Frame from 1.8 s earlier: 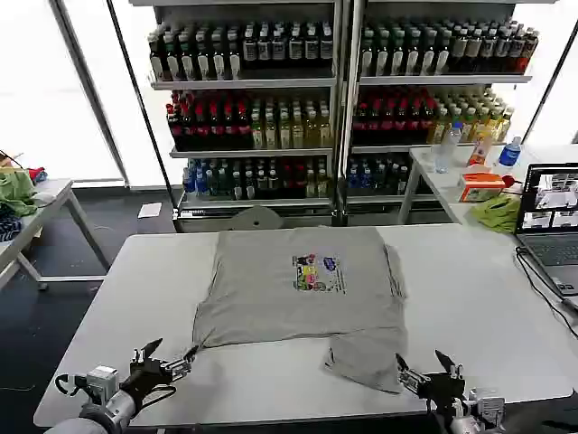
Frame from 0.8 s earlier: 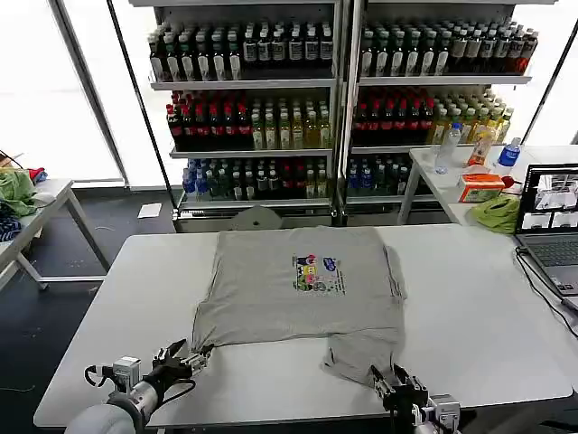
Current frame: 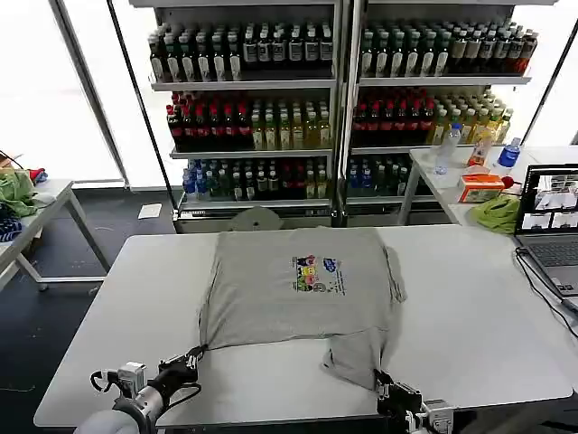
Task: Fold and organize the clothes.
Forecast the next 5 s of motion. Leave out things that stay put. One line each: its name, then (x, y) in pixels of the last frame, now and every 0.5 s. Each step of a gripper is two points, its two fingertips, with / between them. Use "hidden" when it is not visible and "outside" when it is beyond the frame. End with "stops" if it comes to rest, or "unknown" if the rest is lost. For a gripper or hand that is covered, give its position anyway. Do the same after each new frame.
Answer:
gray printed polo shirt: (304, 294) (300, 298) (290, 309) (284, 311) (284, 300) (286, 289) stops
robot's left gripper: (208, 350)/(208, 350) (196, 350)/(197, 350) (174, 369)/(175, 369) (159, 363)/(159, 363) (171, 323)/(171, 323) (187, 289)/(188, 289) (181, 286)/(208, 289) (167, 282)/(195, 284) (169, 307)/(197, 309) (180, 311)/(198, 312) (187, 316)/(187, 316)
robot's right gripper: (375, 375)/(375, 375) (376, 374)/(376, 374) (372, 383)/(372, 383) (376, 356)/(376, 356) (368, 315)/(368, 315) (365, 291)/(365, 291) (347, 289)/(377, 282) (360, 284)/(391, 279) (367, 315)/(398, 313) (373, 333)/(377, 333) (372, 340)/(372, 340)

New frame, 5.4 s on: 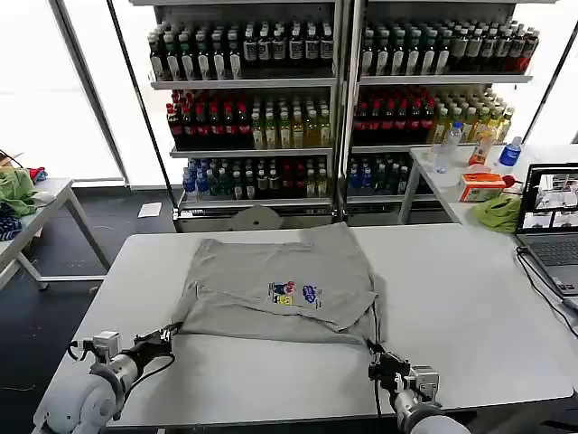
gray printed polo shirt: (284, 288) (282, 300) (281, 319) (281, 331) stops
robot's left gripper: (182, 324)/(182, 324) (181, 348)/(181, 348) (171, 376)/(171, 376) (147, 377)/(180, 381) (139, 358)/(171, 363) (159, 313)/(186, 320) (179, 281)/(203, 287) (179, 261)/(203, 265) (177, 258)/(200, 262) (174, 267)/(196, 271) (190, 278)/(190, 278)
robot's right gripper: (368, 338)/(368, 338) (374, 349)/(374, 349) (384, 376)/(384, 376) (371, 384)/(404, 376) (378, 345)/(410, 337) (356, 281)/(384, 274) (339, 243)/(364, 238) (329, 243)/(353, 239) (334, 246)/(334, 246) stops

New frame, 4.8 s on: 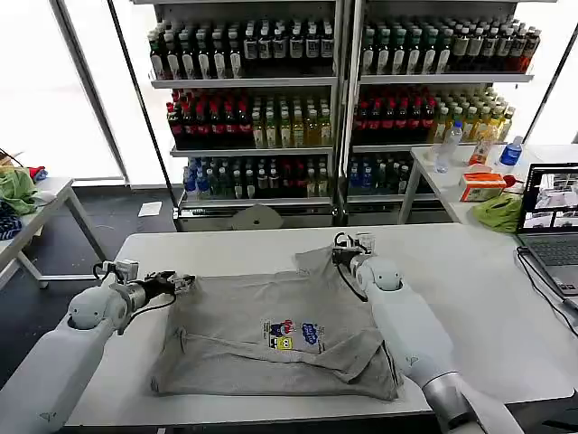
gray printed polo shirt: (281, 331) (281, 331) (279, 329) (277, 326) (273, 328) (271, 339) (273, 351) stops
robot's left gripper: (187, 275)/(187, 275) (192, 280)/(192, 280) (191, 269)/(191, 269) (184, 260)/(184, 260) (174, 262)/(175, 262) (172, 288)/(172, 288) (161, 318)/(164, 318) (148, 331)/(179, 337) (140, 329)/(172, 333) (151, 338)/(182, 336) (177, 345)/(177, 345)
robot's right gripper: (333, 248)/(333, 248) (331, 247)/(331, 247) (332, 240)/(332, 240) (335, 234)/(335, 234) (350, 253)/(350, 253) (366, 289)/(366, 289) (361, 333)/(371, 332) (359, 334)/(391, 327) (387, 305)/(424, 297) (396, 303)/(435, 294) (401, 303)/(441, 295)

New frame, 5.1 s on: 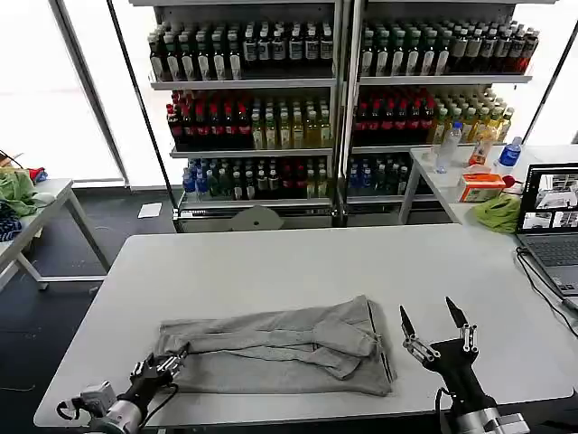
gray printed polo shirt: (275, 351) (277, 351) (249, 348) (214, 344) (179, 339) (207, 342) (217, 344) stops
robot's left gripper: (178, 346)/(178, 346) (183, 348)/(183, 348) (151, 339)/(151, 339) (70, 316)/(70, 316) (99, 287)/(100, 287) (200, 304)/(201, 304) (233, 326)/(261, 332) (235, 306)/(263, 310) (177, 297)/(207, 298) (158, 323)/(186, 322) (182, 334)/(182, 334)
robot's right gripper: (401, 303)/(440, 295) (393, 301)/(432, 293) (387, 297)/(425, 288) (385, 297)/(424, 288) (392, 297)/(431, 289) (404, 298)/(443, 291) (404, 300)/(443, 294) (401, 300)/(440, 294) stops

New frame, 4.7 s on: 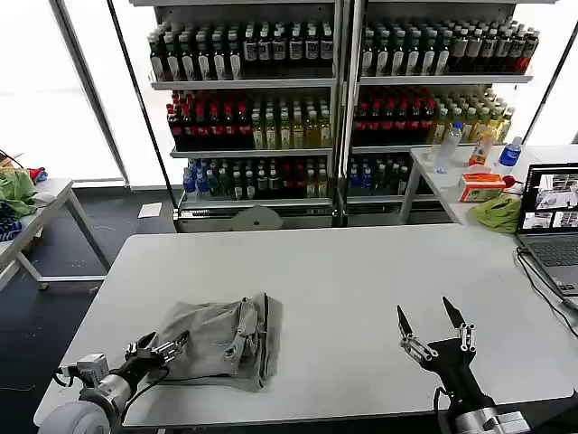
gray printed polo shirt: (218, 344) (219, 344) (220, 344) (190, 333) (103, 313) (135, 305) (178, 300) (237, 308) (269, 316) stops
robot's left gripper: (161, 331)/(189, 329) (187, 336)/(187, 336) (187, 335)/(187, 335) (155, 316)/(155, 316) (67, 290)/(67, 290) (79, 265)/(79, 265) (198, 280)/(198, 280) (272, 284)/(300, 286) (299, 251)/(323, 249) (244, 227)/(267, 225) (204, 226)/(227, 221)
robot's right gripper: (399, 302)/(438, 295) (398, 301)/(437, 294) (396, 301)/(435, 293) (393, 300)/(432, 292) (393, 299)/(432, 291) (405, 297)/(444, 290) (408, 299)/(447, 294) (398, 306)/(435, 302) (367, 308)/(398, 307) (321, 312)/(347, 312) (307, 311)/(307, 311)

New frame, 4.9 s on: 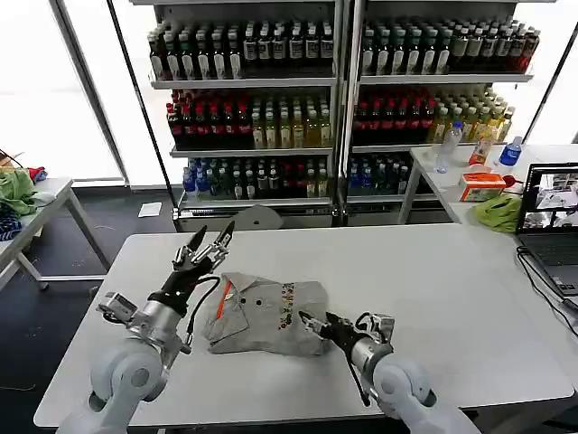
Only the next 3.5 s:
gray printed polo shirt: (268, 316) (263, 315) (285, 312) (314, 308) stops
robot's left gripper: (210, 225)/(233, 221) (191, 229)/(215, 223) (178, 237)/(201, 230) (180, 241)/(203, 235) (178, 242)/(202, 237) (170, 270)/(202, 272) (148, 290)/(184, 294) (141, 293)/(179, 299)
robot's right gripper: (310, 312)/(310, 312) (298, 312)/(298, 312) (314, 306)/(314, 306) (338, 298)/(363, 294) (366, 276)/(393, 272) (397, 270)/(431, 264) (397, 299)/(434, 292) (403, 305)/(441, 298)

